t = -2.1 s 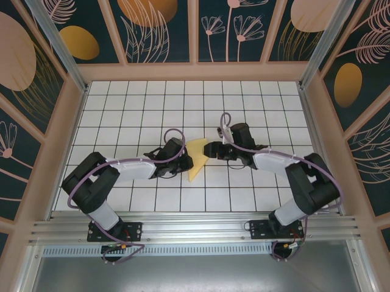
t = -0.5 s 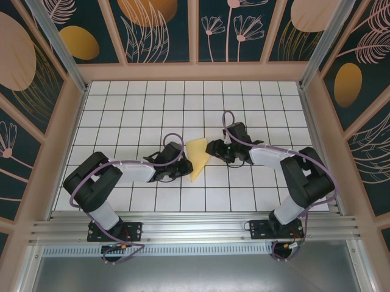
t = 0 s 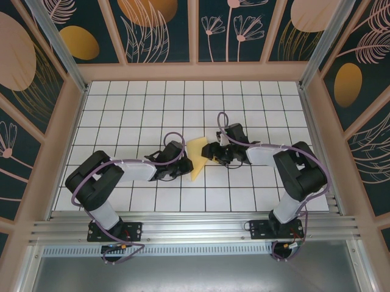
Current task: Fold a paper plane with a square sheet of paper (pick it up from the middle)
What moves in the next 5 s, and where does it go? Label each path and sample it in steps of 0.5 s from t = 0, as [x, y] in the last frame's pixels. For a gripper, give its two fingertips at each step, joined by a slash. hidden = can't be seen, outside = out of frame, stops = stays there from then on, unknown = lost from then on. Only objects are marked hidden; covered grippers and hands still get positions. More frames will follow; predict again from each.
yellow folded paper: [197, 155] [196, 155] [198, 160] [200, 162] [202, 163] stops
robot's left gripper: [189, 168]/[191, 167] [188, 168]/[191, 167] [182, 164]/[188, 163] [188, 177]/[195, 178] [188, 177]/[195, 179] [189, 176]/[197, 177] [190, 176]/[198, 178] [189, 176]/[197, 178] [189, 175]/[197, 177] [190, 175]/[195, 177] [192, 177]/[192, 177]
robot's right gripper: [202, 154]/[209, 158] [198, 155]/[202, 156] [202, 162]/[202, 162] [201, 167]/[202, 167] [202, 166]/[203, 166] [202, 166]/[203, 166] [201, 165]/[201, 166] [200, 165]/[201, 165] [199, 164]/[201, 165] [199, 164]/[200, 164] [199, 164]/[204, 167]

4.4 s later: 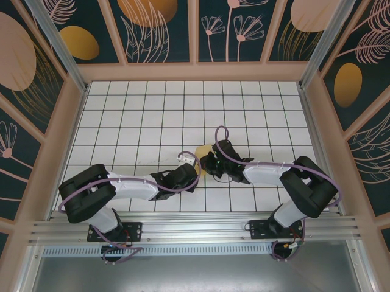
robot's left gripper: [189, 175]/[195, 177] [191, 176]/[192, 177] [195, 179]/[195, 179] [192, 179]/[193, 179] [196, 177]/[196, 177] [196, 180]/[196, 180] stops
robot's right gripper: [199, 164]/[200, 165] [199, 164]/[202, 166] [204, 149]/[213, 155] [208, 163]/[211, 164] [202, 167]/[204, 167] [198, 165]/[199, 165] [199, 167]/[200, 167] [199, 161]/[201, 161] [198, 164]/[199, 165] [201, 164]/[203, 164] [201, 164]/[203, 164]

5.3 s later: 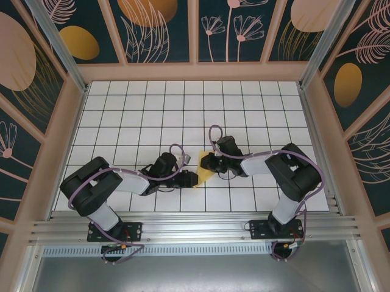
robot's left gripper: [197, 181]/[200, 181] [198, 182]/[198, 182] [198, 184]/[198, 184] [198, 184]/[198, 184] [198, 184]/[198, 184] [196, 184]/[198, 184] [196, 185]/[198, 185] [198, 188]/[198, 188] [198, 190]/[202, 189] [202, 175]/[205, 175] [204, 179]/[206, 179]

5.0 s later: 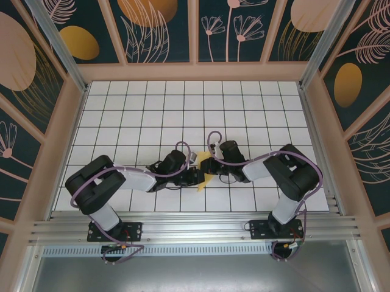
robot's left gripper: [204, 179]/[206, 179] [202, 185]/[204, 185] [203, 186]/[204, 186] [201, 191]/[203, 191] [200, 193]/[202, 193] [207, 182]/[208, 182] [203, 183]/[204, 182] stops
robot's right gripper: [201, 167]/[202, 167] [200, 167]/[202, 167] [200, 167]/[202, 167] [200, 167]/[202, 167] [201, 167]/[202, 167] [200, 167]/[202, 167] [200, 167]/[202, 167] [207, 162]/[208, 162] [202, 170]/[203, 170] [200, 170]/[200, 170] [202, 159]/[203, 159]

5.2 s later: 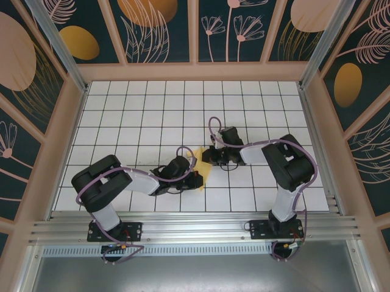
yellow folded paper: [200, 165] [202, 166] [203, 167] [202, 166] [202, 165] [206, 169] [209, 174] stops
robot's left gripper: [202, 183]/[203, 183] [202, 184]/[202, 184] [202, 185]/[202, 185] [202, 185]/[202, 185] [202, 185]/[202, 185] [195, 189]/[195, 189] [206, 171]/[208, 171] [203, 178]/[204, 178] stops
robot's right gripper: [202, 159]/[203, 159] [196, 162]/[197, 162] [199, 162]/[200, 162] [199, 151]/[201, 152] [203, 139]/[205, 139] [209, 138]/[211, 138] [211, 159]/[213, 160] [212, 159]/[214, 160] [210, 160]/[212, 160] [214, 160]/[215, 160] [218, 154]/[219, 155]

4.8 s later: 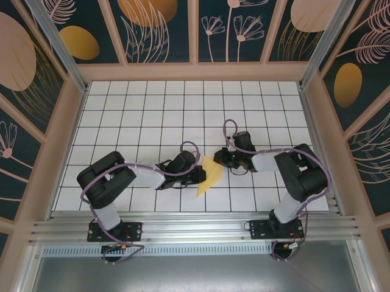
robot's left gripper: [204, 177]/[205, 177] [204, 177]/[205, 177] [205, 177]/[205, 177] [200, 172]/[205, 171] [191, 172]/[198, 171] [189, 177]/[196, 177] stops
robot's right gripper: [215, 158]/[216, 159] [218, 153]/[220, 154] [223, 143]/[226, 144] [223, 165]/[229, 168] [217, 171]/[225, 176] [215, 175]/[222, 180] [213, 176]/[220, 182] [213, 176]/[218, 181] [209, 172]/[215, 177] [205, 171]/[212, 176] [201, 168]/[206, 172]

